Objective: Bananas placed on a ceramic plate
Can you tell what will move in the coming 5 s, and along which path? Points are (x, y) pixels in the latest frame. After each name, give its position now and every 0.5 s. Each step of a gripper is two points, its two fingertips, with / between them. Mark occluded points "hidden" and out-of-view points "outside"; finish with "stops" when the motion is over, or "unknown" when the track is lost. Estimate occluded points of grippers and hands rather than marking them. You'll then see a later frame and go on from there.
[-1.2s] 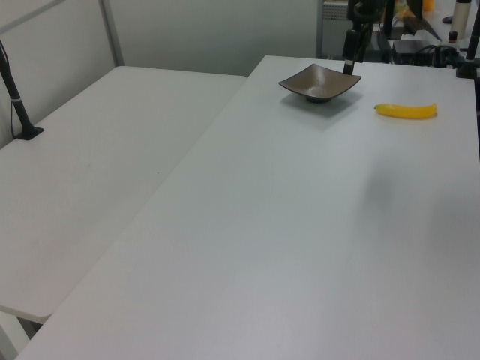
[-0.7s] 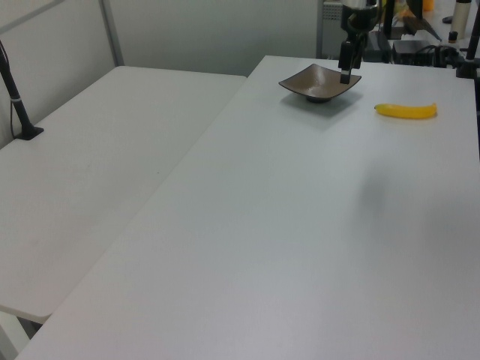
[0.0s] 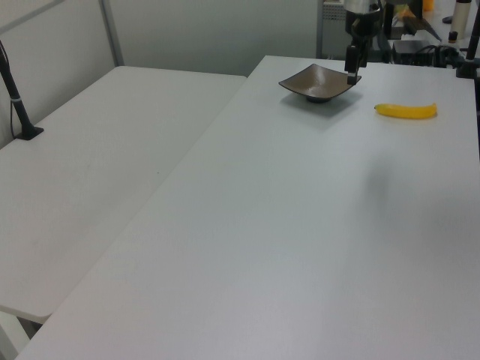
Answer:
yellow banana: (406, 112) (406, 112) (406, 112) (406, 112) (406, 112) (406, 112) (409, 111) (393, 92) (368, 71) (337, 53) (318, 58)
gripper: (362, 68)/(352, 84) (385, 62)/(375, 76) (400, 71)/(388, 85) (407, 86)/(397, 100) (412, 96)/(404, 109) (410, 107)/(403, 119) (409, 113)/(407, 118) (397, 96)/(394, 99) (367, 75)/(363, 77) (331, 54)/(326, 55) (322, 49)/(310, 50)

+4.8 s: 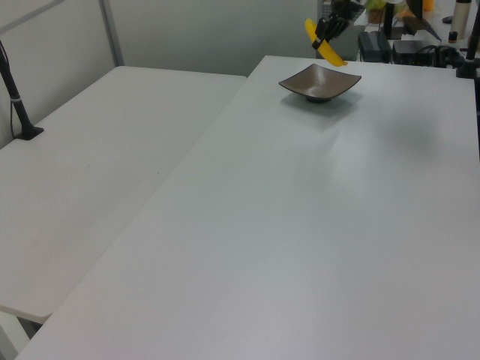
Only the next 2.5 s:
yellow banana: (323, 45) (312, 74) (314, 79) (319, 79) stops
gripper: (321, 49)/(314, 49) (324, 48)/(308, 48) (323, 49)/(308, 50) (347, 47)/(335, 54) (352, 55)/(341, 66) (360, 70)/(353, 83)

